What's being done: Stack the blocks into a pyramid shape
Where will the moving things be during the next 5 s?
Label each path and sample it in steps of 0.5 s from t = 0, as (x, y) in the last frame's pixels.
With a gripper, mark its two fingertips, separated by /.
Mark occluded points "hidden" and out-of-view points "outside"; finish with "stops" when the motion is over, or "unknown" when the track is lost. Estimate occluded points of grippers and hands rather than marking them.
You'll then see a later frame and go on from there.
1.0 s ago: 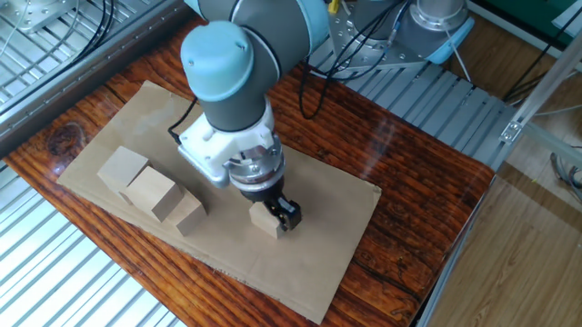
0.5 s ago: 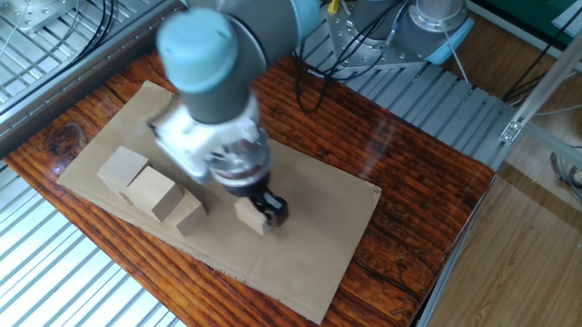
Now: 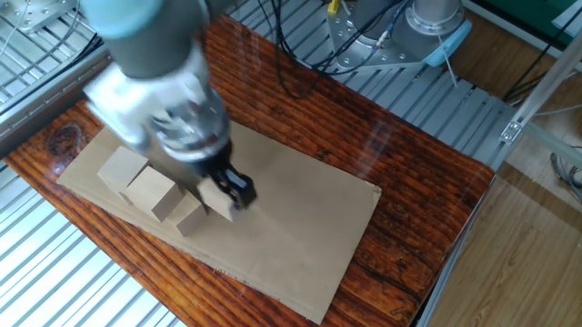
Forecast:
wooden cube: (221, 196) (191, 177) (157, 164) (135, 169) (129, 175) (130, 173) (134, 166) stops
gripper: (236, 199)/(231, 196) (198, 174)/(195, 172) (164, 161)/(161, 159) (141, 165)/(140, 165) (134, 177)/(134, 176) (139, 175)/(139, 175) (139, 167)/(138, 167) (148, 175)/(130, 162) (150, 179)/(120, 158) (150, 180)/(115, 156) (152, 179)/(115, 155)

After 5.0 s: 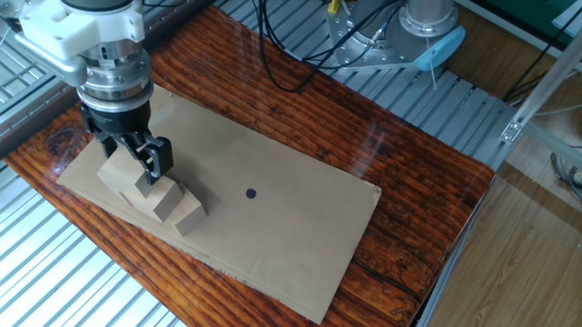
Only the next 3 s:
gripper: (152, 179)/(115, 155) (151, 175)/(113, 151) (153, 174)/(114, 150) (155, 173)/(117, 150) (154, 165)/(115, 142) (163, 157)/(129, 136) (178, 163)/(164, 152)

